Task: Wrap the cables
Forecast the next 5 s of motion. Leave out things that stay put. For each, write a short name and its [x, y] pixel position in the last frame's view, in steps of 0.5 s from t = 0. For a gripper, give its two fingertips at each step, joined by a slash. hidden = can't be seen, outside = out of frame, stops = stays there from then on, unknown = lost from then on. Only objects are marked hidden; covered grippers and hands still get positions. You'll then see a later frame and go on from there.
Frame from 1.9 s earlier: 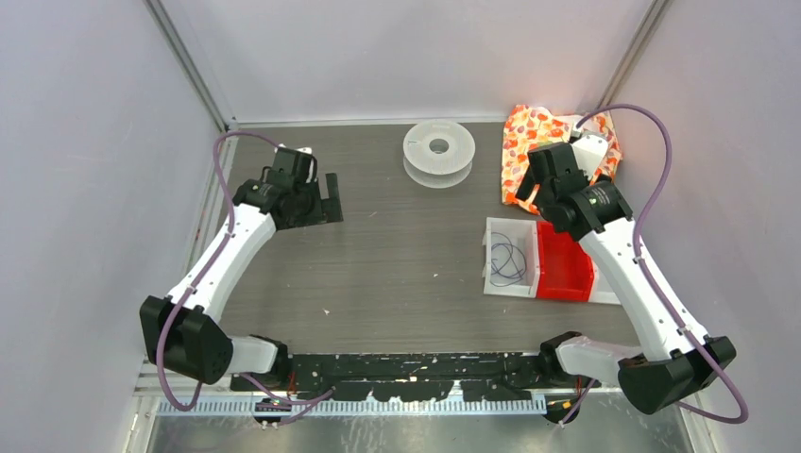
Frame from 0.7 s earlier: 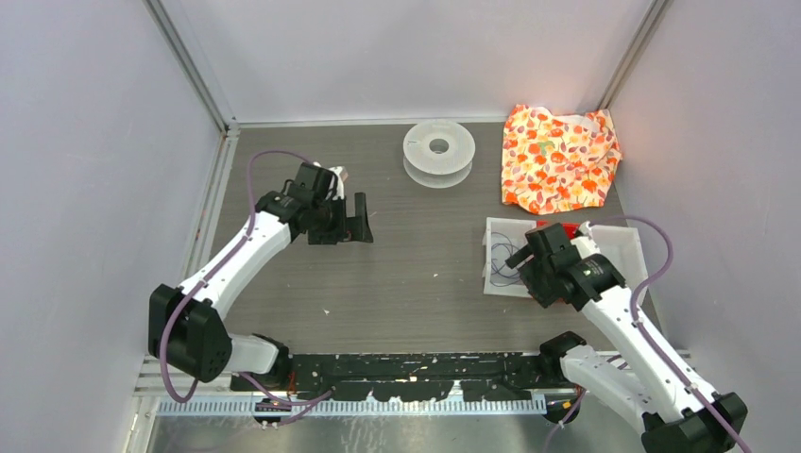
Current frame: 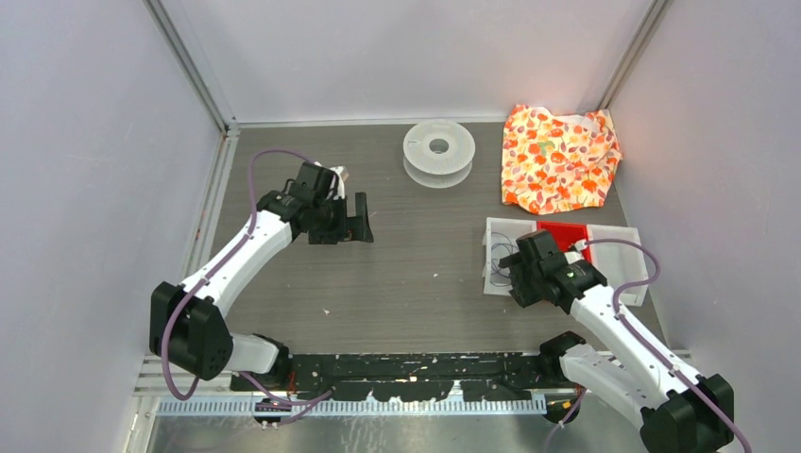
thin purple cable: [507, 260] [507, 260] [506, 259] [480, 236] [453, 212] [426, 196] [424, 200] [429, 201] [426, 209] [429, 188] [431, 178]
robot's left gripper: [338, 242]/[372, 239] [338, 241]/[372, 237] [339, 241]/[373, 238] [347, 207]/[381, 204] [363, 170]/[390, 178] [394, 179]/[410, 190] [409, 170]/[421, 178] [399, 166]/[416, 177] [392, 186]/[408, 200] [400, 178]/[401, 178] [330, 120]/[331, 121]
robot's right gripper: [502, 267]/[512, 291] [507, 267]/[516, 287] [512, 272]/[512, 274] [521, 151]/[521, 151] [459, 158]/[459, 158] [445, 167]/[445, 167] [442, 170]/[442, 170] [442, 170]/[442, 170] [441, 171]/[442, 171] [451, 170]/[451, 170] [496, 190]/[501, 191]

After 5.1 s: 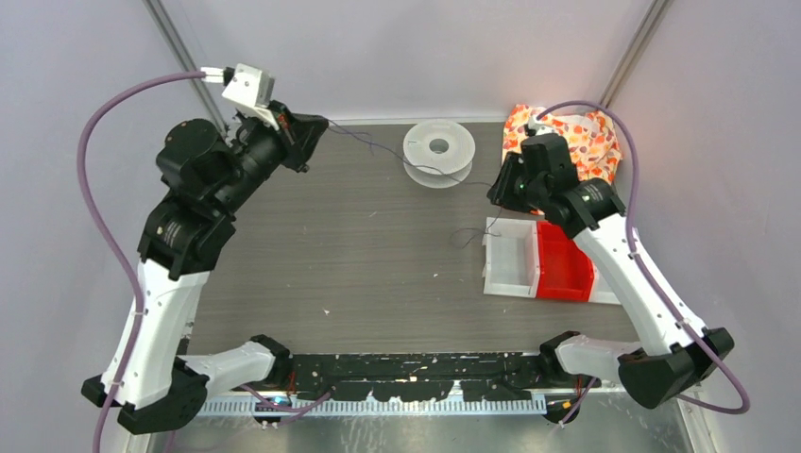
thin purple cable: [432, 176] [348, 210] [390, 218] [423, 229] [425, 235] [425, 236] [438, 229] [437, 229] [437, 230] [438, 233] [434, 237]
robot's left gripper: [328, 118]/[329, 119] [332, 111]/[333, 112] [331, 106]/[332, 107] [386, 159]/[387, 159] [400, 184]/[401, 185] [395, 186]/[406, 191] [399, 195]/[421, 201] [430, 189]/[441, 190] [434, 186]/[445, 186] [439, 188]/[439, 188] [417, 180]/[417, 181]
robot's right gripper: [491, 194]/[501, 197] [477, 208]/[505, 215] [446, 213]/[474, 221] [459, 181]/[483, 186] [409, 183]/[430, 179] [419, 188]/[420, 188] [443, 179]/[443, 179] [441, 177]/[442, 177] [446, 178]/[447, 178] [447, 177]/[448, 177] [446, 202]/[471, 196]

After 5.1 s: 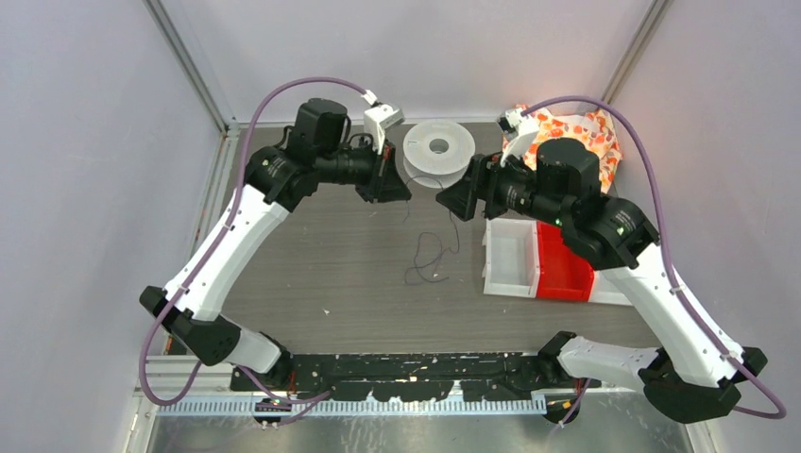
thin purple cable: [432, 239] [427, 249] [424, 253] [428, 252] [431, 248] [438, 248] [448, 251] stops
white plastic spool: [438, 154] [438, 154] [438, 154] [438, 154] [438, 154] [438, 154] [438, 153] [440, 153] [439, 156] [424, 176] [409, 197]
robot's left gripper: [411, 194]/[411, 195] [404, 208]/[405, 209] [404, 209]/[405, 210] [397, 201]/[412, 210] [416, 199]/[417, 199] [402, 169]/[418, 168] [392, 168]/[408, 155] [406, 158]/[413, 146] [417, 141]/[418, 141] [403, 143]/[404, 143] [414, 195]/[416, 196]
robot's right gripper: [439, 196]/[463, 187] [407, 199]/[421, 192] [412, 193]/[412, 193] [432, 180]/[432, 180] [432, 181]/[432, 181] [465, 179]/[465, 179] [479, 179]/[480, 179] [475, 179]/[475, 179] [474, 181]/[474, 181] [496, 179]/[496, 179] [496, 184]/[496, 184]

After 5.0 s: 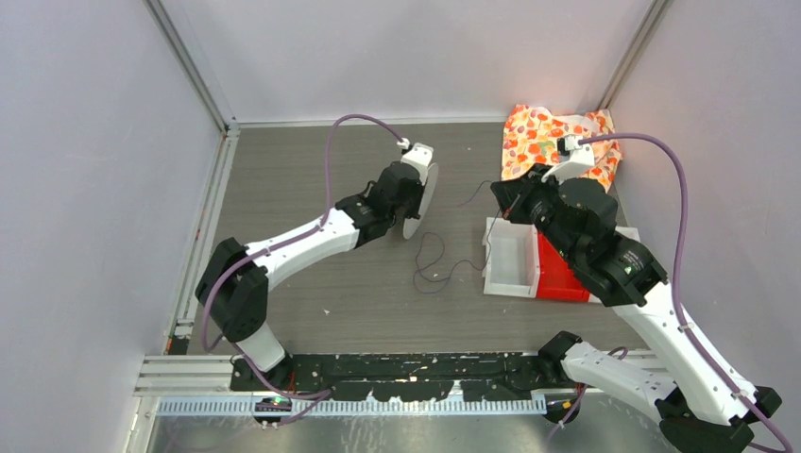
thin purple cable: [453, 250] [453, 250] [453, 250] [446, 245] [435, 238] [430, 238] stops
white plastic spool: [408, 199] [402, 198] [402, 199] [402, 199] [401, 199] [399, 200] [397, 203] [397, 206] stops
robot's left gripper: [415, 196]/[416, 196] [404, 190]/[416, 193] [401, 183]/[415, 187] [371, 149]/[398, 153] [347, 169]/[377, 173] [351, 178]/[384, 179] [364, 191]/[392, 193] [370, 190]/[392, 192] [372, 189]/[391, 190] [370, 196]/[389, 198] [372, 195]/[389, 198]
robot's right gripper: [496, 184]/[496, 184] [496, 184]/[496, 184] [494, 184]/[494, 184] [469, 173]/[469, 173] [425, 153]/[425, 153] [406, 163]/[406, 163] [400, 164]/[400, 164] [397, 168]/[397, 168] [395, 170]/[395, 170] [392, 172]/[392, 172] [393, 177]/[393, 177]

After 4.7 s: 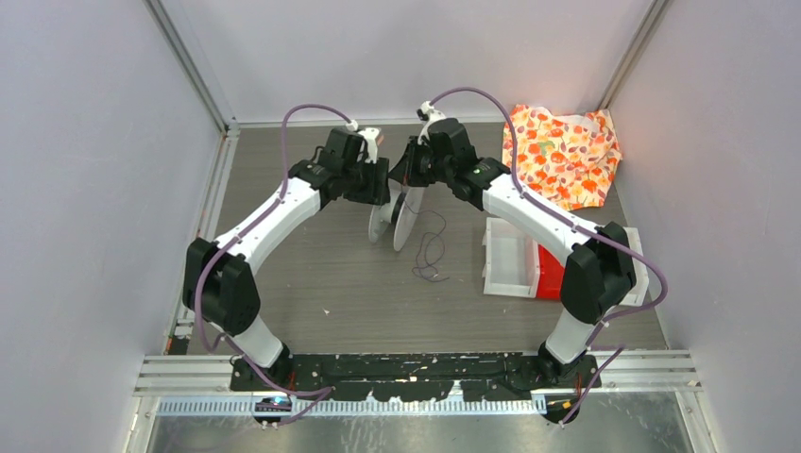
thin purple cable: [428, 239] [428, 240] [426, 238] [425, 239] [425, 239] [425, 239] [423, 234] [420, 228] [408, 220] stops
white plastic spool: [396, 209] [394, 210] [394, 210] [394, 210] [394, 211] [393, 212] [389, 209] [385, 204] [365, 172] stops
robot's left gripper: [371, 196]/[389, 199] [369, 196]/[390, 200] [371, 196]/[388, 199] [369, 195]/[392, 199] [373, 196]/[390, 199] [377, 197]/[386, 198] [375, 195]/[377, 195] [373, 196]/[374, 196] [342, 152]/[344, 152] stops
robot's right gripper: [392, 175]/[393, 175] [393, 178]/[394, 178] [394, 166]/[394, 166] [396, 172]/[396, 172] [395, 172]/[395, 172] [394, 172]/[394, 172] [393, 173]/[393, 173] [391, 169]/[415, 175] [429, 207]/[455, 209] [400, 244]/[423, 241] [401, 249]/[407, 250]

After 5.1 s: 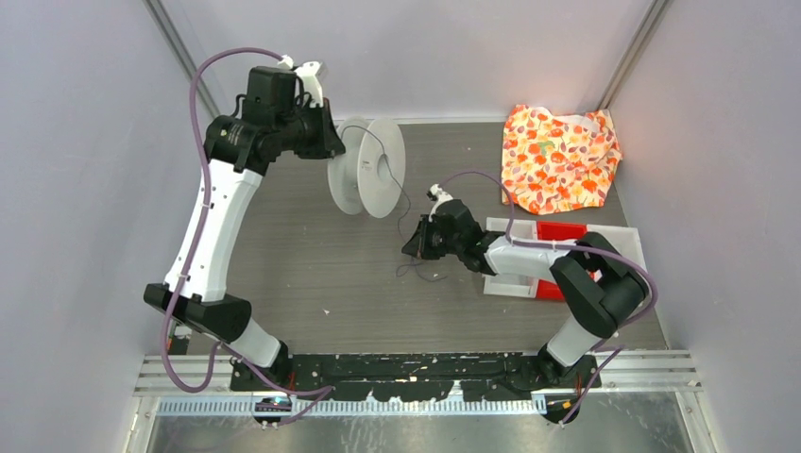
thin purple cable: [404, 215] [424, 203] [446, 188] [422, 199] [394, 245] [384, 252] [399, 234] [430, 210] [435, 224] [420, 208] [403, 228]
white plastic spool: [367, 166] [366, 181] [370, 202] [368, 165] [348, 155] [340, 170] [366, 201] [389, 235] [390, 229] [392, 198] [396, 177]
robot's left gripper: [342, 148]/[344, 148] [337, 160]/[339, 161] [345, 179]/[347, 180] [339, 151]/[341, 151] [316, 155]/[317, 154] [305, 167]/[306, 166] [357, 190]/[359, 190] [376, 214]/[377, 214] [375, 204]/[377, 205] [369, 173]/[371, 174] [369, 152]/[371, 152]
robot's right gripper: [405, 249]/[406, 249] [462, 181]/[462, 182] [483, 191]/[483, 191] [438, 233]/[438, 233] [397, 266]/[397, 266] [389, 256]/[389, 256] [404, 209]/[404, 209] [442, 182]/[442, 181] [447, 200]/[447, 200] [426, 218]/[444, 218] [420, 223]/[440, 225]

